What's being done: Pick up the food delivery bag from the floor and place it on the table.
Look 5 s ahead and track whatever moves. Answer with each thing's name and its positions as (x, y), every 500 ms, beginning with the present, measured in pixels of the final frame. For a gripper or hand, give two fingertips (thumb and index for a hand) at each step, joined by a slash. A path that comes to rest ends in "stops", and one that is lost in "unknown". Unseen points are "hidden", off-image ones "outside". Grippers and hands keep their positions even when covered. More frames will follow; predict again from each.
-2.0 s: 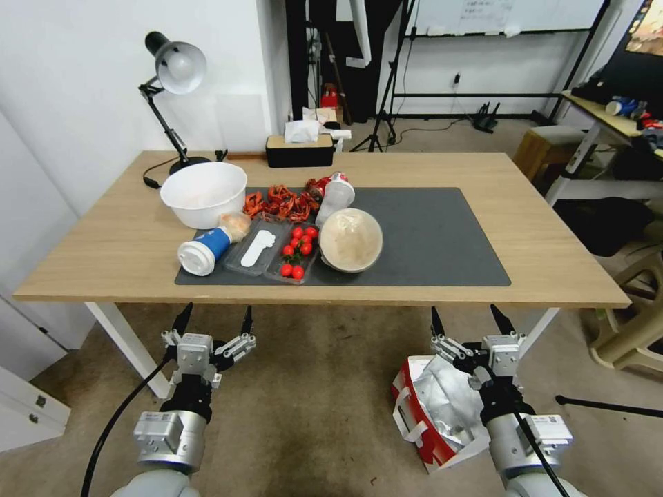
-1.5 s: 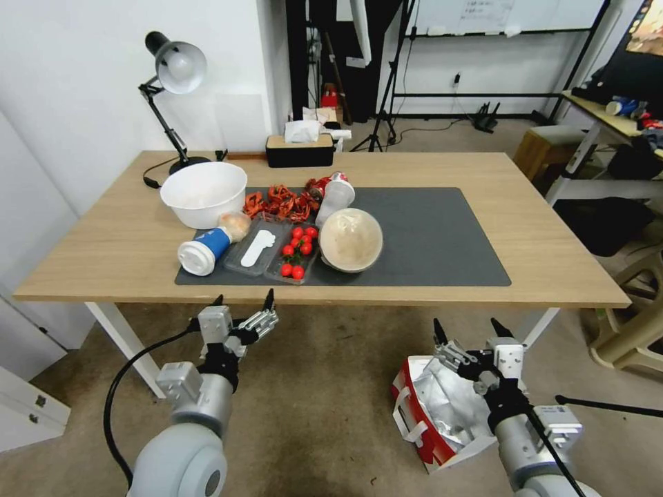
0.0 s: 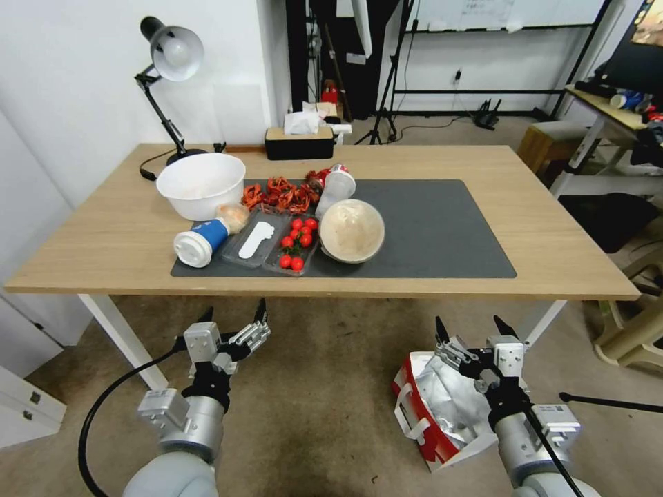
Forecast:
red and white food delivery bag: (444, 410) (446, 407) (448, 405) (450, 403) (452, 400) (454, 397) (455, 394) (457, 391) (461, 388) (465, 385) (469, 382)

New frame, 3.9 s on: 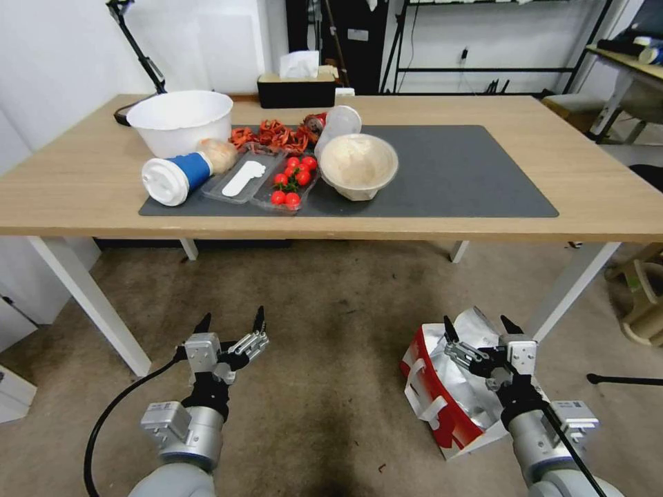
red and white food delivery bag: (460, 388) (464, 385) (468, 382) (472, 379) (476, 376) (479, 372) (484, 368) (488, 363) stops
robot's right gripper: (501, 317)/(446, 318) (497, 318)/(442, 319) (494, 318)/(441, 319) (495, 318)/(441, 318) (494, 317)/(441, 318) (493, 317)/(440, 318) (490, 319)/(437, 320) stops

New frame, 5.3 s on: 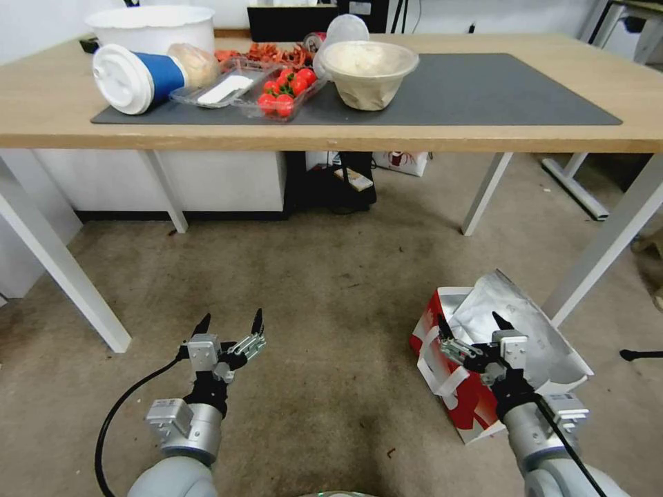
red and white food delivery bag: (490, 360) (490, 360) (490, 360) (490, 360) (490, 360) (491, 360) (490, 360) (483, 357) (477, 363) (460, 371) (451, 369)
robot's left gripper: (212, 314)/(261, 309) (212, 314)/(262, 309) (214, 314)/(264, 310) (217, 316)/(268, 313) (216, 316)/(267, 313) (215, 316)/(266, 312) (214, 315)/(265, 310) (212, 312)/(263, 308) (209, 309)/(260, 305) (205, 308)/(256, 302) (202, 306)/(253, 299)
robot's right gripper: (495, 312)/(442, 314) (534, 296)/(480, 309) (572, 305)/(528, 320) (583, 335)/(542, 349) (572, 334)/(533, 349) (560, 341)/(527, 356) (547, 344)/(534, 349) (540, 344)/(540, 344) (518, 319)/(518, 319) (488, 292)/(488, 292) (477, 278)/(476, 278)

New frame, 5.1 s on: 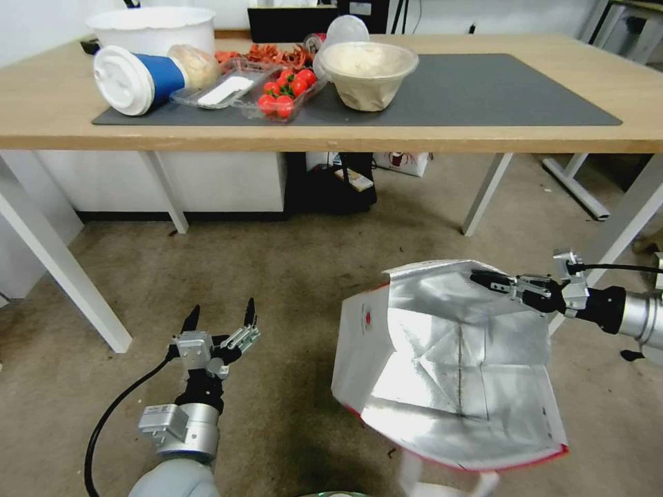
red and white food delivery bag: (450, 369) (442, 383) (434, 395) (432, 399) (431, 400) (428, 402) (429, 404) (430, 405) stops
robot's right gripper: (473, 279)/(473, 279) (459, 286)/(459, 286) (451, 293)/(451, 293) (451, 296)/(451, 296) (449, 298)/(449, 298) (446, 300)/(446, 301) (446, 302)/(446, 302) stops

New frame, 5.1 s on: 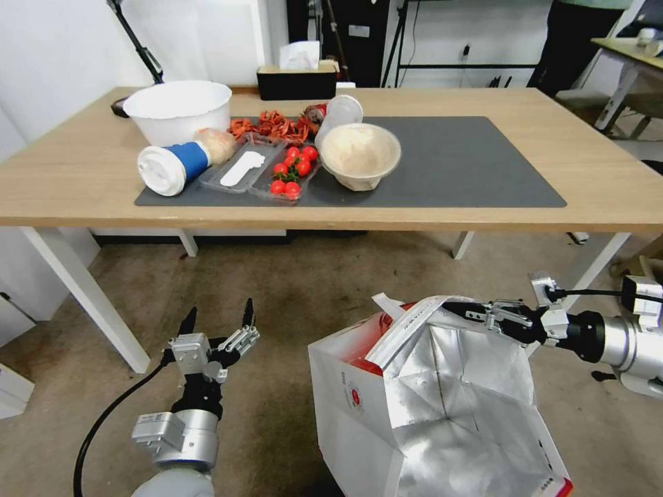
human hand: outside outside outside outside outside outside (471, 38)/(466, 41) (457, 43)/(451, 47) (457, 51)/(452, 55) (463, 56)/(457, 60) (462, 59)/(456, 63)

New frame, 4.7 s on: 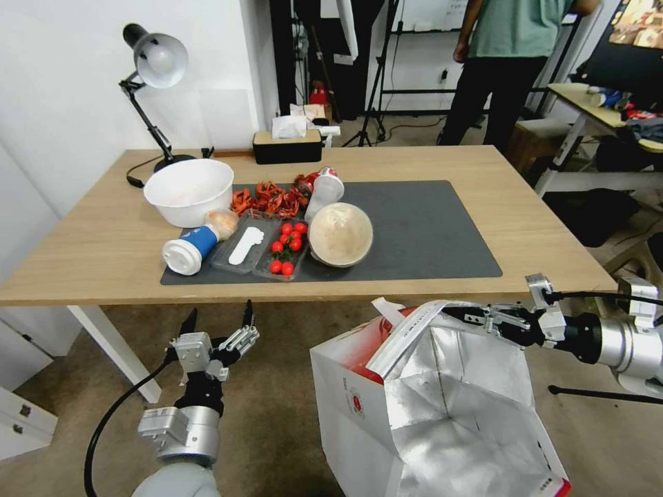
red and white food delivery bag: (433, 412) (434, 411) (438, 408) (446, 395) (453, 374) (460, 240) (498, 152) (498, 154) (485, 174) (472, 194) (481, 192)
robot's left gripper: (199, 309)/(251, 301) (195, 310)/(246, 300) (193, 310)/(245, 299) (191, 307)/(244, 296) (186, 304)/(239, 293) (183, 304)/(237, 293) (180, 305)/(236, 294) (178, 307)/(234, 295) (178, 309)/(234, 296) (181, 312)/(236, 300) (181, 313)/(237, 301)
robot's right gripper: (446, 311)/(446, 311) (447, 309)/(447, 309) (453, 301)/(453, 301) (468, 284)/(468, 284) (488, 234)/(488, 234) (522, 111)/(522, 111) (587, 57)/(587, 57) (584, 126)/(584, 126) (547, 148)/(547, 148) (536, 140)/(536, 140) (539, 138)/(530, 124)

